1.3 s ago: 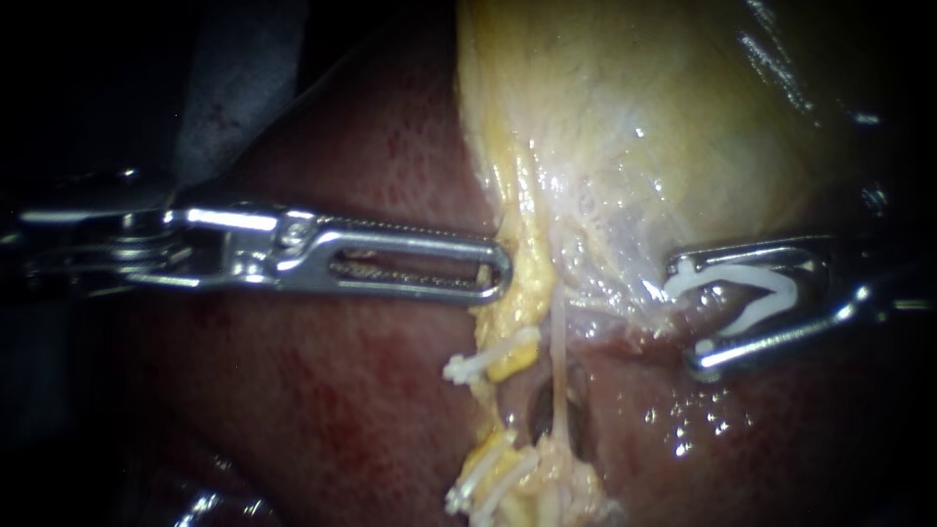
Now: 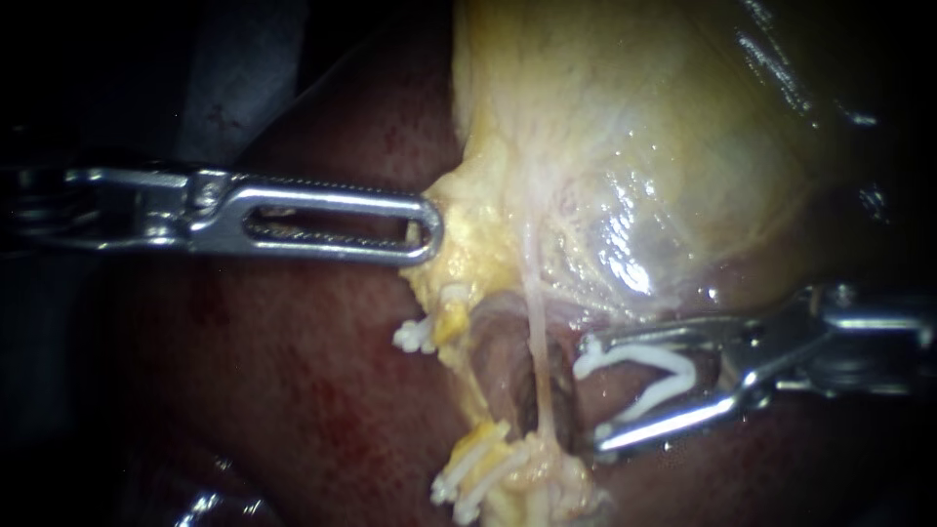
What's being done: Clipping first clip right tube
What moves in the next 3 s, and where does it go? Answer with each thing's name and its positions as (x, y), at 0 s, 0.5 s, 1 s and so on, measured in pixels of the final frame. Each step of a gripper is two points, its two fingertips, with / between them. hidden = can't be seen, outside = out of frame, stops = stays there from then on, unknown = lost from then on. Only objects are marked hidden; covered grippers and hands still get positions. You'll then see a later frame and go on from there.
white surgical clip: (634, 392) (612, 409) (584, 417) (563, 420) (560, 415) (559, 403) (561, 401)
right gripper: (578, 346)/(596, 445) (561, 366)/(572, 461) (533, 377)/(542, 468) (513, 380)/(520, 469) (510, 380)/(515, 461) (505, 391)/(505, 436) (507, 398)/(509, 430)

